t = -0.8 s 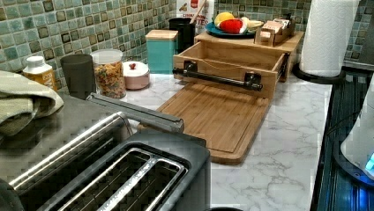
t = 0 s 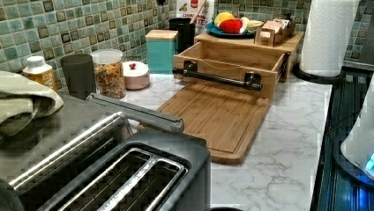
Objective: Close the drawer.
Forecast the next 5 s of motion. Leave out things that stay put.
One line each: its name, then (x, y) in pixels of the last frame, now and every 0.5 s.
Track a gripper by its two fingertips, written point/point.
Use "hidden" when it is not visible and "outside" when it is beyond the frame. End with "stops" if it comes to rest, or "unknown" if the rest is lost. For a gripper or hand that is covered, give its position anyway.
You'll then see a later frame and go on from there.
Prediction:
wooden drawer with black handle: (230, 68) (230, 68) (230, 68) (230, 68) (230, 68) (230, 68) (231, 67) (233, 64) (239, 58) (244, 52) (245, 52)
black robot gripper: outside outside (181, 49)/(184, 48) (183, 60)/(186, 59) (193, 76)/(196, 75) (205, 88)/(207, 86) (209, 91)/(212, 90) (211, 89)/(214, 88) (218, 79)/(220, 78) (225, 69)/(227, 67) (225, 67)/(228, 66)

